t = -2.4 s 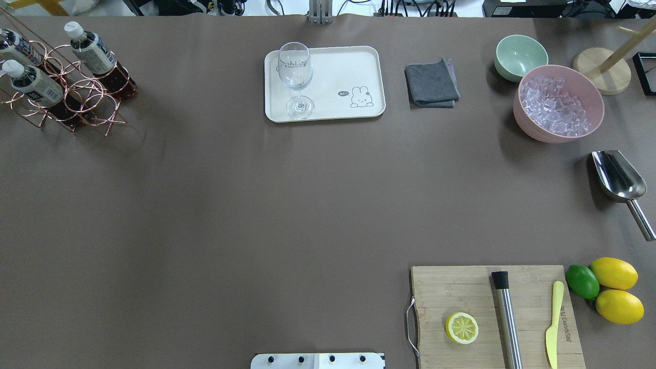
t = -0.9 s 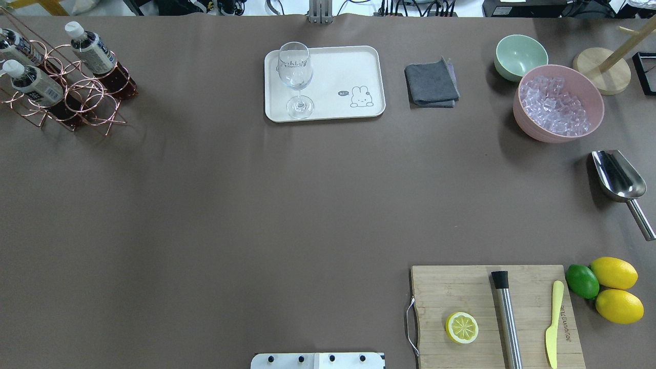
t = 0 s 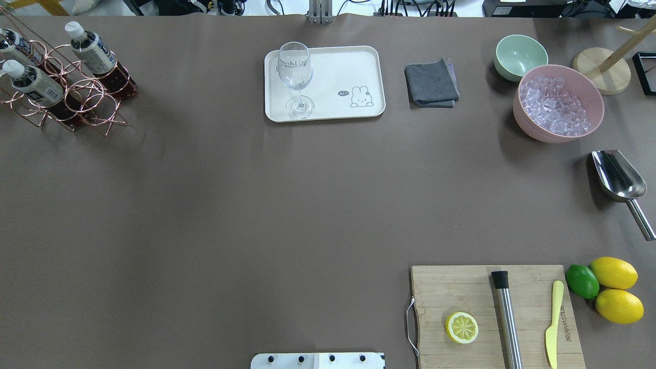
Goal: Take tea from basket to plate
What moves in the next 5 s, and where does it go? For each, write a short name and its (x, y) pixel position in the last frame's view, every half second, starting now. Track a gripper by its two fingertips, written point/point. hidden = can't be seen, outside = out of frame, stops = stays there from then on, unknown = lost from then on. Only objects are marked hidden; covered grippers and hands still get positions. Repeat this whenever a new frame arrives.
copper wire basket: (64, 84) (64, 84) (55, 80) (52, 66) (69, 80) (91, 101) (123, 132) (176, 154) (207, 159) (236, 163) (266, 167)
tea bottle with white cap: (104, 64) (104, 64) (94, 59) (92, 45) (114, 52) (147, 72) (184, 108) (232, 133) (261, 139) (290, 144) (318, 150)
tea bottle with white cap: (46, 94) (46, 94) (34, 89) (29, 74) (45, 86) (76, 114) (109, 147) (161, 168) (193, 174) (224, 179) (255, 183)
tea bottle with white cap: (28, 57) (28, 57) (19, 50) (14, 35) (27, 43) (51, 64) (85, 93) (142, 113) (175, 121) (206, 128) (238, 135)
robot's left gripper: outside outside outside outside outside (7, 21)/(14, 7) (70, 54)/(76, 40) (141, 85)/(147, 72) (197, 108)/(203, 96) (219, 110)/(224, 97) (258, 122)/(262, 108)

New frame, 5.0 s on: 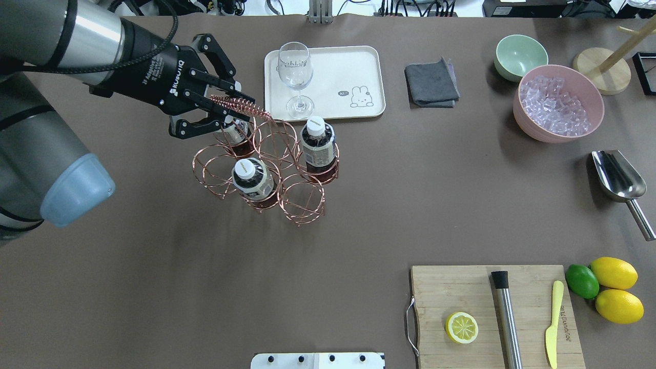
copper wire basket: (266, 167) (291, 194) (293, 190) (305, 200) (315, 195) (310, 219) (314, 218) (320, 213) stops
tea bottle with white cap: (319, 150) (345, 172) (344, 163) (351, 169) (354, 158) (351, 186) (354, 183) (358, 175) stops
tea bottle with white cap: (255, 183) (282, 212) (291, 210) (305, 220) (315, 215) (310, 241) (314, 239) (318, 233) stops
tea bottle with white cap: (239, 135) (249, 163) (250, 164) (257, 179) (266, 176) (262, 203) (266, 201) (272, 194) stops
robot's left gripper: (259, 123)/(263, 109) (282, 127)/(284, 113) (306, 140)/(305, 126) (310, 150)/(309, 136) (308, 168)/(307, 155) (309, 179)/(308, 165) (304, 184)/(303, 170) stops
robot's right gripper: outside outside outside outside outside outside outside outside outside (613, 104)/outside (499, 108)/(549, 113)

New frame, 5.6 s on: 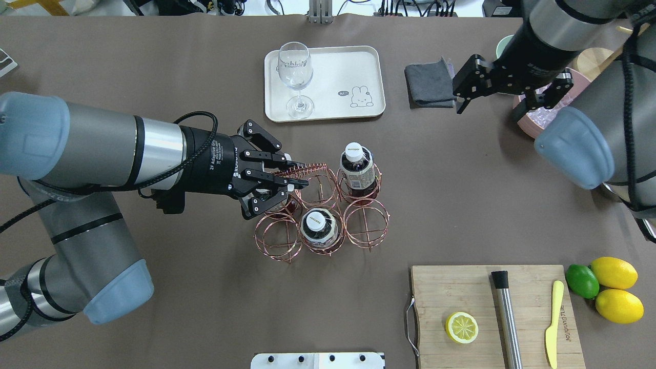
tea bottle with white cap: (359, 172) (359, 172) (359, 172) (359, 172) (359, 172) (359, 172) (360, 172) (366, 175) (369, 176) (367, 156) (357, 109)
robot's right gripper: (424, 115)/(475, 123) (356, 124)/(406, 132) (333, 138)/(380, 142) (332, 154)/(373, 157) (338, 155)/(372, 155) (341, 156)/(369, 156) (345, 156)/(362, 156) (356, 161)/(374, 161) (364, 157)/(384, 156) (372, 122)/(393, 122) (354, 79)/(373, 80)

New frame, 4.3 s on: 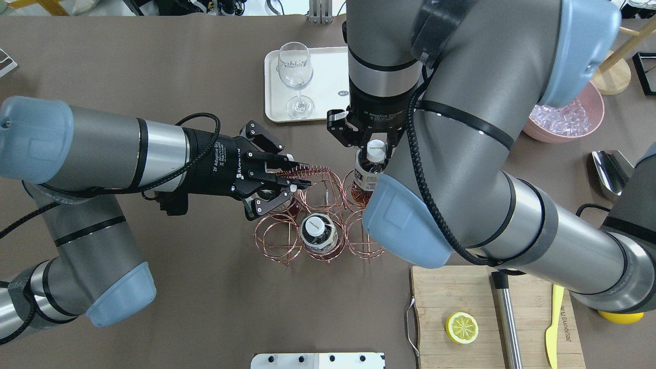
copper wire basket: (322, 213) (323, 210) (330, 204) (330, 191) (321, 185) (313, 181) (241, 171) (169, 156) (138, 127) (110, 105) (90, 94)
tea bottle with white cap: (370, 172) (360, 125) (358, 93) (364, 79) (367, 75) (368, 74) (365, 65) (362, 58) stops
tea bottle with white cap: (320, 234) (321, 232) (328, 226) (329, 214) (319, 209) (308, 207) (225, 191) (144, 171) (115, 144) (87, 122) (63, 108)
tea bottle with white cap: (274, 194) (274, 194) (280, 192) (280, 182) (274, 174) (268, 167) (204, 143) (138, 115) (100, 90) (68, 71) (47, 62)
robot's left gripper: (307, 183)/(305, 169) (307, 180)/(305, 167) (309, 173)/(307, 160) (309, 158)/(307, 144) (287, 145)/(288, 130) (256, 146)/(260, 131) (166, 113)/(172, 98) (63, 66)/(69, 51) (11, 26)/(16, 11) outside outside
robot's right gripper: (369, 132)/(390, 132) (362, 93)/(383, 94) (354, 59)/(371, 60) (362, 49)/(378, 50) (364, 50)/(379, 50) (362, 44)/(377, 43) (360, 36)/(374, 35) (359, 35)/(373, 34) (357, 36)/(374, 35) (346, 32)/(381, 28) (381, 45)/(421, 42)

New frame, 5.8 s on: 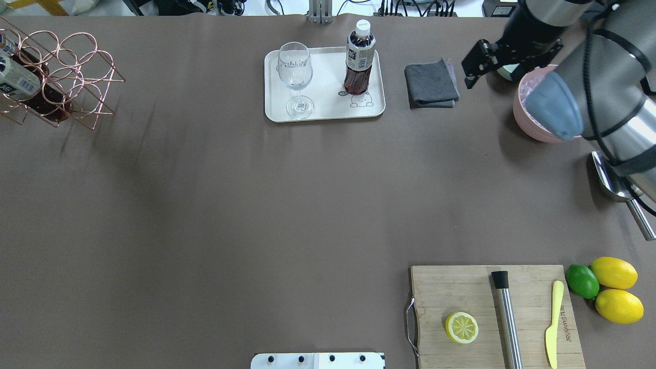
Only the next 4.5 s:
copper wire basket: (56, 77) (58, 74) (59, 72) (49, 83) (55, 88) (59, 86) (61, 86) stops
tea bottle with white cap: (24, 86) (30, 84) (36, 82) (22, 93) (28, 98) (33, 97) (37, 97) (41, 98) stops
tea bottle with white cap: (12, 48) (15, 51) (17, 53) (5, 61) (11, 64) (14, 62) (18, 62) (22, 62) stops
robot's right gripper: (566, 101)/(607, 95) outside outside outside outside outside outside stops

